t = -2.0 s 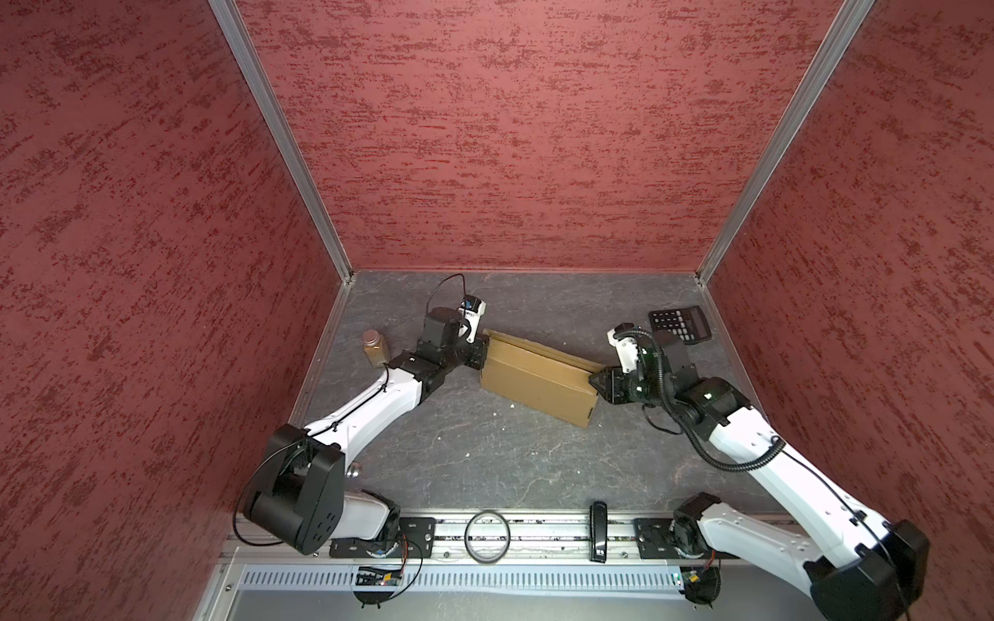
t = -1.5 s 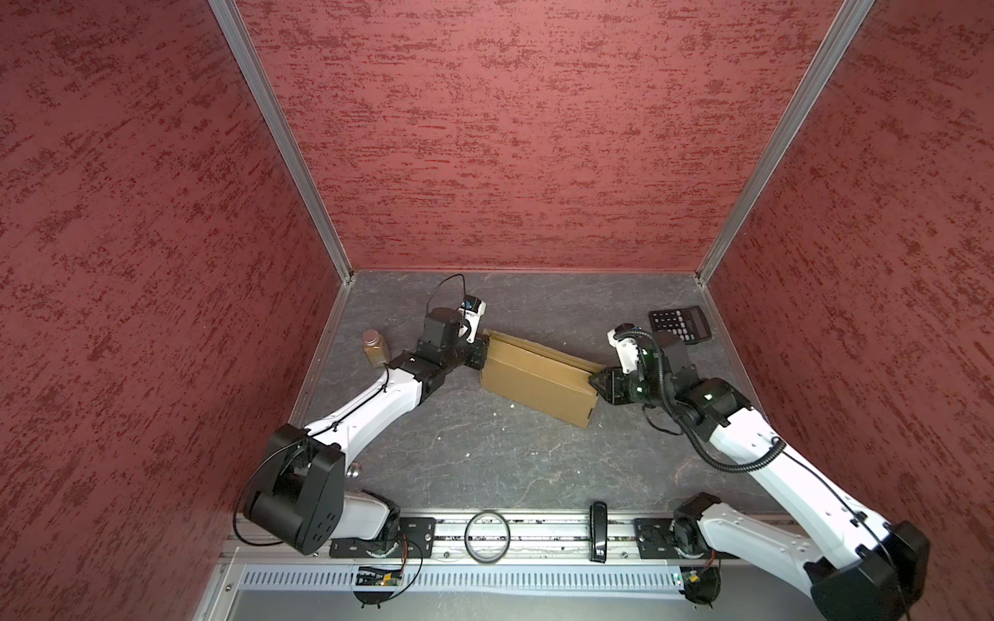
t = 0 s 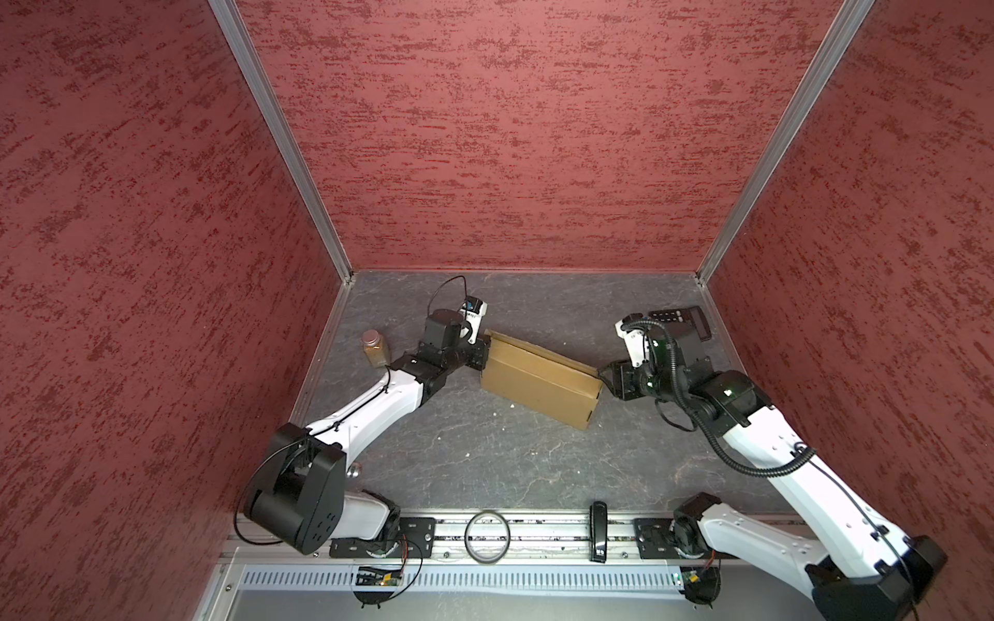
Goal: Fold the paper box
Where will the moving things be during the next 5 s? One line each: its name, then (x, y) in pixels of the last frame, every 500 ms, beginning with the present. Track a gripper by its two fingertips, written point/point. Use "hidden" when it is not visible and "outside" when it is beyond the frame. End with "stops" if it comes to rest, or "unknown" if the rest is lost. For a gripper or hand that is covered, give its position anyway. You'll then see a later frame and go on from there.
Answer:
robot's right gripper: (598, 373)/(614, 370) (591, 363)/(613, 351) (568, 381)/(586, 364) (561, 383)/(580, 363) (558, 380)/(579, 351) (557, 386)/(575, 358) (555, 386)/(569, 364) (551, 395)/(565, 372) stops

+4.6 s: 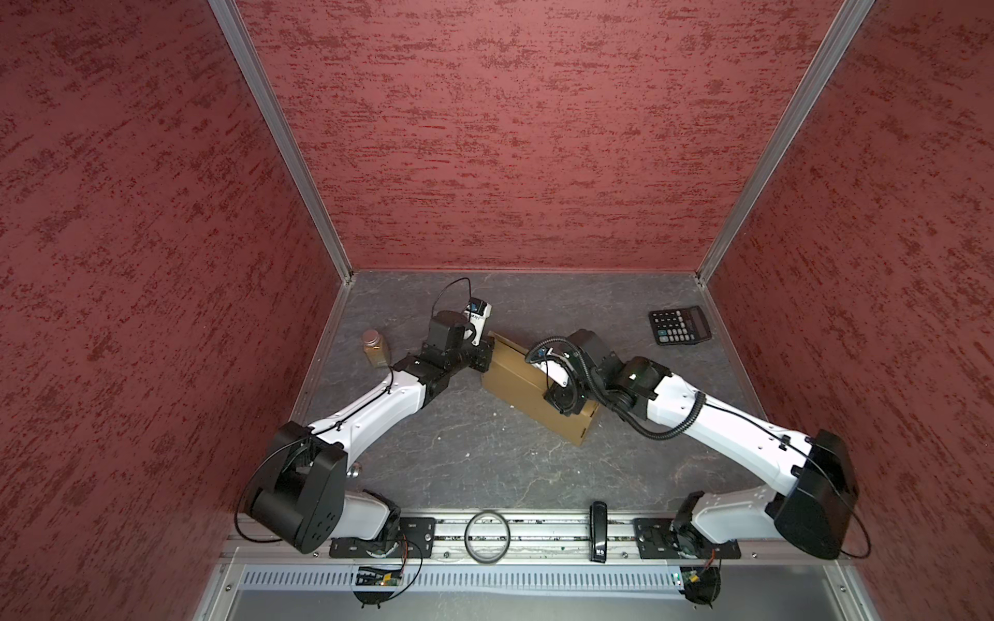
robot's left gripper: (493, 341)/(493, 341) (493, 341)/(493, 342) (492, 341)/(493, 342) (491, 342)/(492, 343) (488, 342)/(494, 344) (483, 344)/(494, 348) (477, 348)/(493, 354) (474, 350)/(492, 356) (472, 351)/(491, 358) (461, 362)/(482, 368) (445, 325)/(463, 321)
robot's right gripper: (546, 396)/(561, 370) (545, 395)/(560, 369) (543, 393)/(558, 368) (542, 392)/(556, 370) (540, 389)/(554, 369) (537, 385)/(551, 367) (536, 385)/(550, 367) (534, 383)/(548, 365) (535, 376)/(549, 360) stops

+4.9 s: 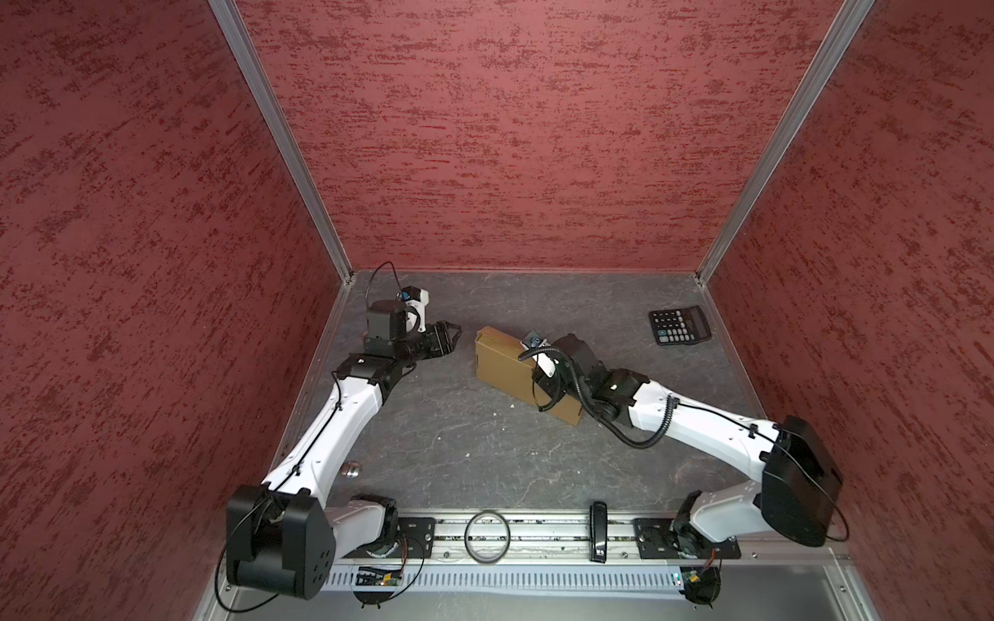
robot's left gripper: (441, 333)/(461, 330) (458, 329)/(474, 322) (469, 332)/(484, 327) (471, 336)/(486, 331) stops
robot's right gripper: (537, 370)/(551, 355) (537, 370)/(551, 355) (536, 371)/(551, 355) (536, 372)/(551, 356) (535, 373)/(551, 356) (535, 375)/(552, 356) (539, 378)/(559, 356) (542, 358)/(570, 342) (582, 356)/(597, 359) (591, 377)/(606, 384) (585, 381)/(598, 388)

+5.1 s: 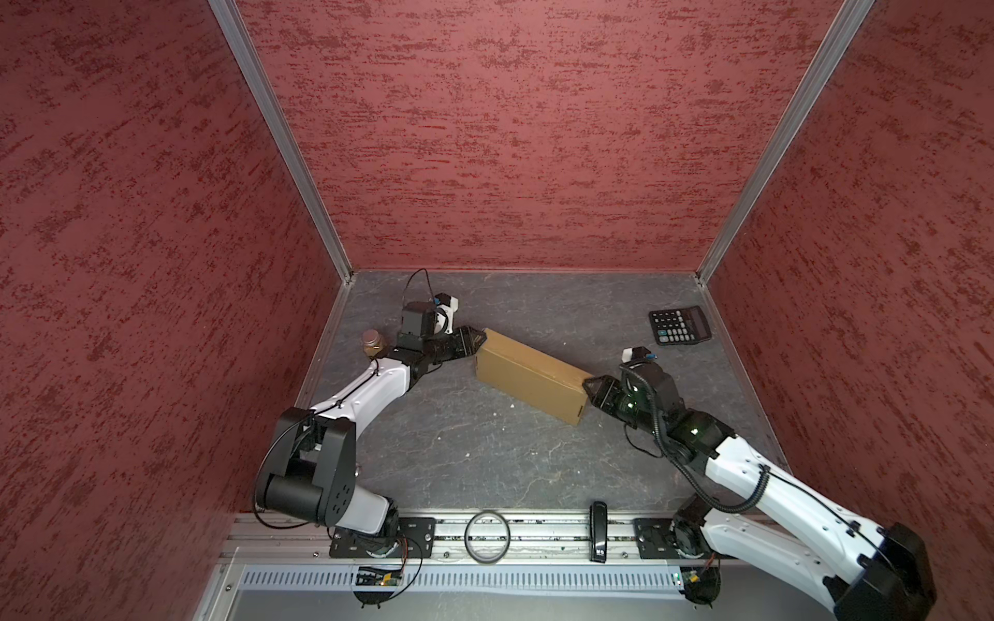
robot's left gripper: (472, 341)/(485, 338) (472, 341)/(486, 338) (471, 342)/(485, 338) (471, 342)/(486, 338) (477, 340)/(491, 337) (479, 345)/(492, 342) (475, 354)/(489, 352) (473, 362)/(488, 360) (475, 371)/(490, 369) (474, 383)/(489, 381) (472, 406)/(488, 403)

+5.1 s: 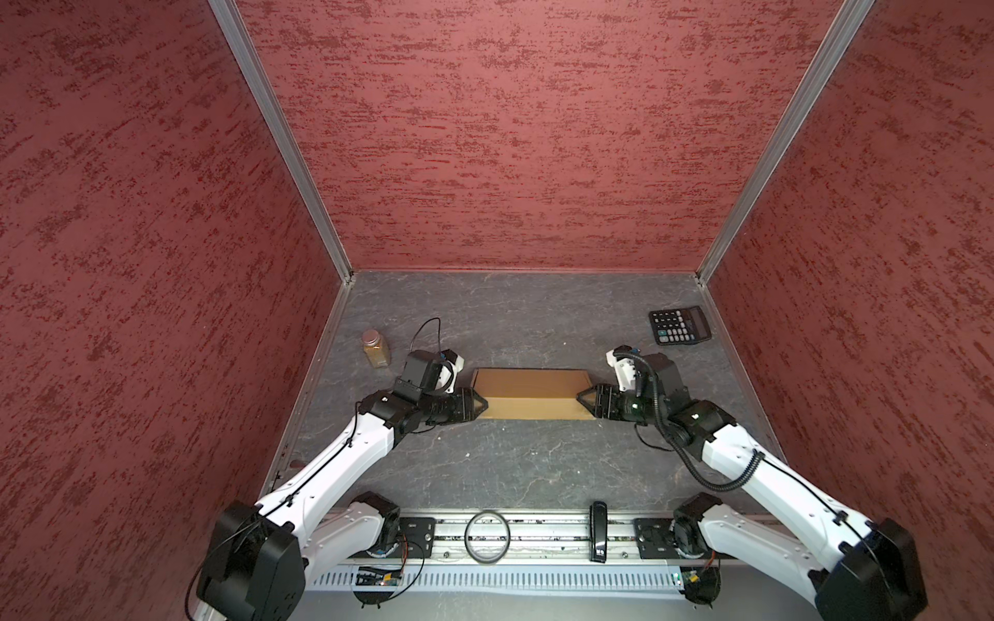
robot's left gripper: (471, 409)/(488, 406) (469, 420)/(487, 415) (468, 424)/(487, 418) (459, 419)/(479, 410) (437, 391)/(458, 380) (419, 368)/(448, 355) (402, 346)/(436, 339) (390, 347)/(425, 343) (399, 339)/(432, 340) stops
robot's right gripper: (576, 398)/(593, 400) (574, 402)/(593, 403) (575, 410)/(596, 412) (581, 405)/(605, 407) (581, 387)/(611, 390) (594, 366)/(628, 369) (613, 356)/(651, 359) (615, 348)/(655, 351) (628, 349)/(669, 353) (641, 348)/(682, 353) (649, 344)/(689, 350)

